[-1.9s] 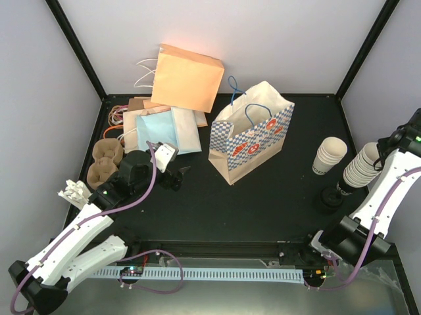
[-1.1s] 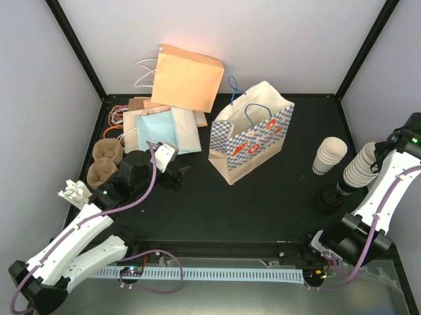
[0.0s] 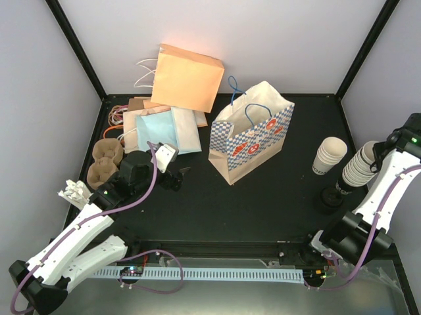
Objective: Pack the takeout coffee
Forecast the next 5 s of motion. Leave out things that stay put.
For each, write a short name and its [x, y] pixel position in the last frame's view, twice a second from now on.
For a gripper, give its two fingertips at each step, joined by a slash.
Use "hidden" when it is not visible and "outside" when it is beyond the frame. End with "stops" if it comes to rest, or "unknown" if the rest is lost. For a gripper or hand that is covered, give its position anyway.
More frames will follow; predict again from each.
black paper coffee cup: [368, 159] [383, 138] [357, 131] [291, 155] [251, 185] [235, 192] [235, 193] [237, 193] stops
left gripper: [191, 167]/[182, 181] [191, 167]/[182, 181] [191, 167]/[182, 181] [191, 167]/[183, 181] [192, 168]/[184, 181] [194, 170]/[186, 182] [197, 171]/[188, 183] stops
right gripper: [374, 154]/[378, 157] [388, 135]/[392, 138] [362, 134]/[366, 137] [299, 157]/[301, 161] [259, 179]/[262, 184] [244, 185]/[246, 189] [241, 187]/[244, 192] [244, 186]/[247, 193] [251, 183]/[254, 192] [274, 171]/[278, 183] [310, 180]/[313, 194]

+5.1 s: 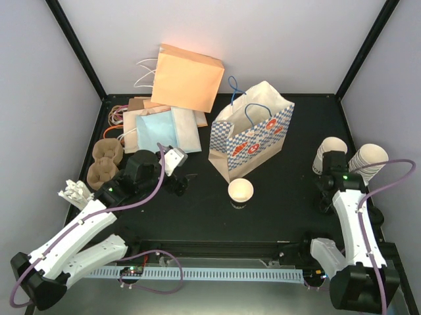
right gripper: [320, 183]/[323, 197] [322, 184]/[325, 198] [324, 184]/[327, 199] [326, 184]/[328, 199] [324, 186]/[327, 200] [324, 187]/[328, 201] [326, 187]/[330, 201] stops

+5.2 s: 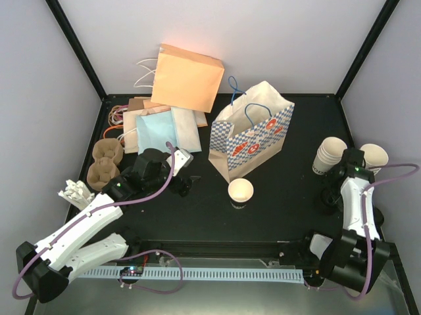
black plastic cup lid: [331, 197] [331, 197] [331, 197] [332, 195] [330, 188] [312, 178] [275, 178] [247, 182] [241, 185] [239, 188] [239, 188]
left gripper: [201, 177]/[192, 188] [201, 177]/[192, 188] [201, 177]/[192, 188] [201, 177]/[192, 188] [201, 177]/[192, 188] [201, 177]/[193, 188] [203, 178]/[194, 188] [211, 181]/[203, 189] [215, 183]/[207, 190] [217, 184]/[209, 190] [218, 186]/[211, 191]
right gripper: [328, 186]/[332, 200] [328, 187]/[332, 199] [329, 188]/[332, 198] [329, 189]/[332, 196] [325, 182]/[329, 189] [304, 173]/[308, 179] [270, 175]/[272, 183] [242, 181]/[245, 189] [235, 184]/[238, 191] [231, 186]/[236, 194] [230, 187]/[235, 195]

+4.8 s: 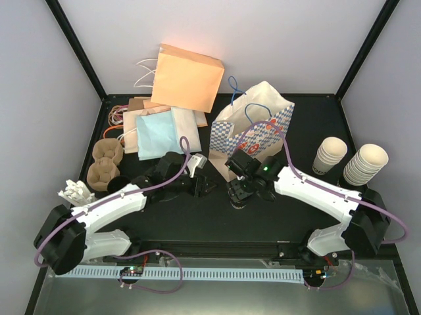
left gripper: [218, 185]/[211, 190] [219, 186]/[212, 191] [219, 187]/[211, 192] [212, 183]/[206, 191] [215, 185]/[209, 193] [222, 187]/[215, 193] [224, 185]/[218, 191] [225, 184]/[219, 190] [227, 184]/[221, 189] [227, 184]/[222, 189] [224, 178]/[217, 185]
right gripper: [231, 186]/[236, 194] [228, 188]/[233, 197] [227, 186]/[232, 196] [233, 183]/[237, 194] [239, 181]/[242, 193] [236, 183]/[241, 195] [231, 187]/[237, 199] [229, 188]/[235, 200] [228, 188]/[234, 200] [228, 189]/[234, 201] [227, 193]/[234, 205]

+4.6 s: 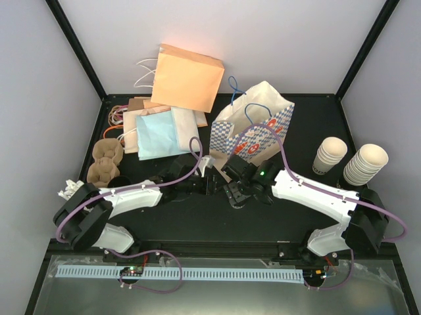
black paper coffee cup: [239, 194] [233, 201] [227, 205] stops
black plastic cup lid: [239, 189] [234, 196] [228, 201] [225, 203] [224, 203] [224, 203] [225, 202] stops
left gripper: [228, 184]/[222, 189] [222, 176]/[216, 184] [219, 184]/[212, 190] [215, 191]/[209, 197] [215, 193]/[210, 199] [217, 193]/[211, 198] [218, 192]/[212, 197] [211, 200]/[205, 205] [211, 203]/[205, 208] [214, 203]/[208, 208] [217, 201]/[211, 206]
right gripper: [228, 189]/[234, 201] [226, 194]/[234, 207] [219, 202]/[230, 214] stops

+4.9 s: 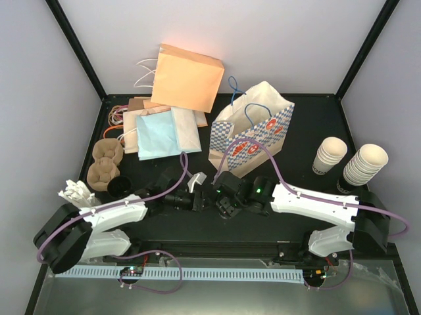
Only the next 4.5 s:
black plastic cup lid: [227, 200] [227, 200] [227, 200] [226, 201] [225, 202] [225, 203] [222, 202] [218, 201] [220, 201] [222, 201]
left gripper: [216, 203]/[210, 208] [218, 196]/[212, 202] [219, 189]/[213, 195] [221, 187]/[215, 193] [223, 190]/[217, 195] [224, 190]/[218, 195] [222, 189]/[215, 194] [215, 191]/[208, 196] [214, 196]/[207, 201] [216, 198]/[210, 203]

